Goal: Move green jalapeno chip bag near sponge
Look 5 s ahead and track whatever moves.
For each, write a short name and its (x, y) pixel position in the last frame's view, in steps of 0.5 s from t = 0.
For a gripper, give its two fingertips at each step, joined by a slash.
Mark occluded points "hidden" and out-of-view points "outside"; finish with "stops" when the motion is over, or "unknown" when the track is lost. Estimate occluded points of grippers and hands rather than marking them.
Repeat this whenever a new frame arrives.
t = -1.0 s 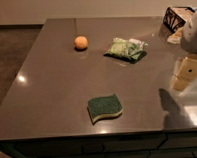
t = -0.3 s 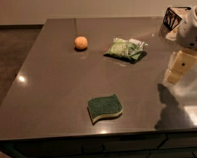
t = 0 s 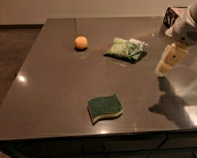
green jalapeno chip bag: (126, 49) (126, 49) (126, 49) (126, 49) (126, 49) (124, 48) (123, 47) (126, 46) (127, 48) (126, 58) (123, 71)
robot gripper with beige fingers: (159, 74)/(162, 60) (150, 62)/(154, 49) (142, 54)/(146, 43) (132, 55)/(137, 43) (125, 55)/(130, 44) (122, 54)/(126, 46) (122, 53)/(124, 47) (124, 51)/(127, 46) (125, 52)/(127, 47) (126, 63)/(128, 57) (123, 77)/(125, 69)

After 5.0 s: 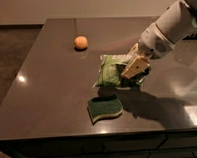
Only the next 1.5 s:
green jalapeno chip bag: (123, 71) (121, 76) (121, 75) (120, 74)
robot gripper with beige fingers: (123, 77)/(125, 69) (121, 81)/(124, 73) (121, 81)/(123, 71) (120, 80)/(122, 69)

